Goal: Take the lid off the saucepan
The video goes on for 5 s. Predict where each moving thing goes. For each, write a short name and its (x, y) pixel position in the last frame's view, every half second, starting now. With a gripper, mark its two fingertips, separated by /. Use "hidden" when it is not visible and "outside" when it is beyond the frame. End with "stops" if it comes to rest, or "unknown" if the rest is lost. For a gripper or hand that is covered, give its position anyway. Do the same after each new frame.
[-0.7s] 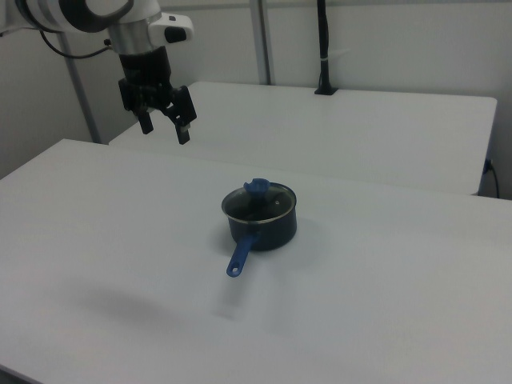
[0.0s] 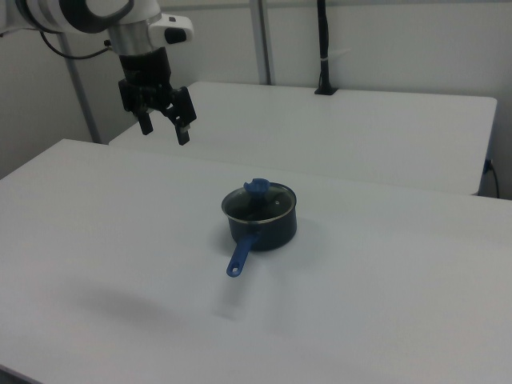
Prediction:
glass lid with blue knob: (258, 201) (258, 201) (258, 201) (258, 201) (258, 201) (258, 201) (258, 201) (260, 196) (261, 190) (237, 202) (191, 227)
gripper: (185, 143)/(151, 134) (185, 142)/(152, 133) (202, 154)/(171, 145) (237, 165)/(219, 150) (277, 170)/(258, 155) (281, 185)/(261, 171) (266, 194)/(246, 180) (265, 202)/(251, 193) (268, 198)/(255, 190) (244, 177)/(229, 172) (172, 195)/(154, 192)

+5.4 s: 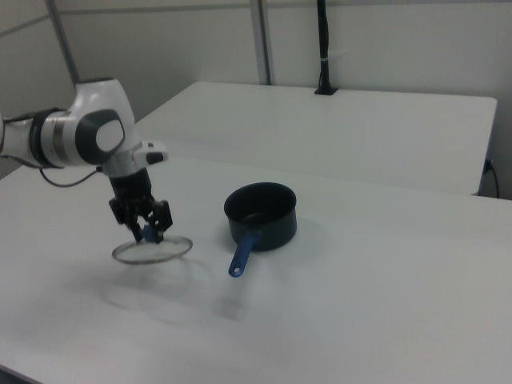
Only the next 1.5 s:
glass lid with blue knob: (152, 248) (157, 271) (159, 279) (161, 284)
gripper: (161, 242)/(143, 239) (164, 272)/(144, 270) (173, 268)/(142, 264) (172, 193)/(141, 188)

